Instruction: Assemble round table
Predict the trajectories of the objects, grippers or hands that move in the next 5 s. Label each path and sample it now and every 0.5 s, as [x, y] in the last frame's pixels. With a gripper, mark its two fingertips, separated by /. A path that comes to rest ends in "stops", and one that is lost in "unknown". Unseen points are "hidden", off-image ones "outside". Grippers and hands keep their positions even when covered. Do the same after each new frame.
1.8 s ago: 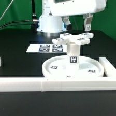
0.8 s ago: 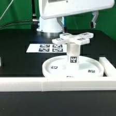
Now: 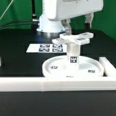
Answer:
gripper: [72, 34]/[86, 29] [74, 35]/[80, 30] [73, 36]/[76, 31] [72, 39]/[75, 33] [70, 43]/[74, 37] [71, 42]/[74, 38] [69, 42]/[76, 38] [68, 41]/[81, 39] [68, 41]/[82, 40] [68, 41]/[82, 41] [70, 41]/[80, 42]

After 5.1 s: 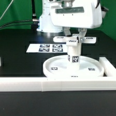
gripper: [71, 40]/[80, 42] [73, 40]/[76, 42] [75, 40]/[74, 42] [75, 33]/[75, 35] [75, 34]/[82, 36] [77, 34]/[94, 34] [73, 34]/[95, 33] [75, 35]/[96, 32] [74, 37]/[91, 33] [74, 38]/[85, 34] [73, 40]/[77, 35]

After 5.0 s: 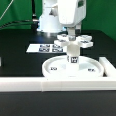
gripper: [73, 40]/[77, 35] [71, 41]/[74, 37] [71, 44]/[73, 39] [72, 45]/[73, 40] [71, 44]/[73, 41] [66, 43]/[77, 41] [65, 42]/[79, 41] [65, 42]/[79, 42] [67, 41]/[80, 42] [69, 40]/[79, 42] [71, 40]/[77, 42]

